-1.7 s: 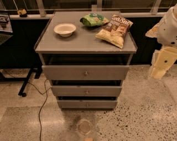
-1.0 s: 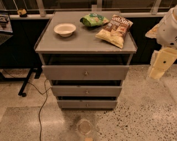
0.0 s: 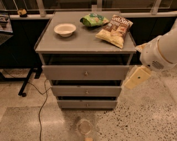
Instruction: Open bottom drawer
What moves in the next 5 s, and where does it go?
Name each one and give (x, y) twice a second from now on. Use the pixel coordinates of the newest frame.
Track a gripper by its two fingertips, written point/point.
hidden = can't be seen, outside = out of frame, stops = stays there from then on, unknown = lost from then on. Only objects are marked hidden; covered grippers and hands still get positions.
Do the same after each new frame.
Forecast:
robot gripper with yellow fingers: (126, 89)/(124, 85) (115, 92)/(114, 88) (112, 93)/(110, 89) (111, 95)/(110, 91) (110, 98)/(109, 94) (108, 102)/(107, 98) (107, 104)/(106, 100) (107, 105)/(106, 101) (106, 107)/(105, 104) (106, 112)/(105, 108) (104, 115)/(103, 112)

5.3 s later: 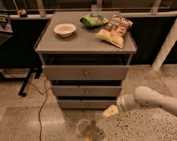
robot gripper with yellow fingers: (103, 117)/(103, 113) (103, 118)/(102, 115) (102, 119)/(101, 116) (101, 119)/(100, 116) (101, 119)/(100, 116) (101, 117)/(100, 115) (103, 115)/(102, 113) (105, 112)/(105, 111) stops

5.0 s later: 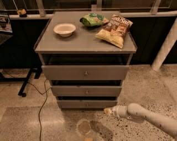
robot gripper with yellow fingers: (105, 111)/(104, 110) (103, 109)/(103, 108) (103, 109)/(102, 107) (103, 108)/(103, 107) (103, 107)/(103, 105) (103, 106)/(103, 104) (104, 105)/(104, 103) (104, 104)/(104, 102) (104, 103)/(104, 102) stops

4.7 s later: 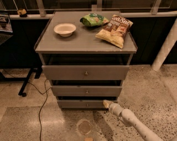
robot gripper with yellow fingers: (104, 102)/(104, 101) (103, 102)/(103, 101) (103, 101)/(103, 100) (102, 101)/(103, 99) (102, 101)/(103, 99) (104, 100)/(104, 98) stops

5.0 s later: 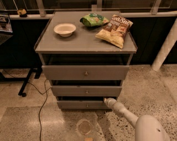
grey wooden drawer with metal knob: (87, 100) (87, 101) (87, 102) (87, 102) (87, 102) (87, 102) (87, 102) (87, 102) (87, 102) (87, 103) (87, 105)
robot gripper with yellow fingers: (104, 100)/(104, 99) (105, 101)/(105, 99) (105, 102)/(106, 100) (106, 103)/(106, 102) (105, 102)/(105, 100) (104, 101)/(104, 99) (103, 101)/(104, 100) (103, 102)/(104, 101) (103, 102)/(104, 101) (104, 104)/(104, 102) (105, 106)/(105, 105)

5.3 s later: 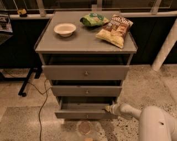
grey wooden drawer with metal knob: (87, 107) (87, 107) (87, 107) (87, 107) (87, 108) (87, 109) (87, 110) (87, 111) (87, 112) stops
robot gripper with yellow fingers: (105, 108)/(106, 107) (105, 108)/(106, 107) (104, 107)/(104, 106) (104, 108)/(104, 107) (103, 110)/(104, 109) (104, 112)/(104, 111) (104, 113)/(105, 112) (105, 115)/(105, 114) (105, 118)/(106, 116) stops

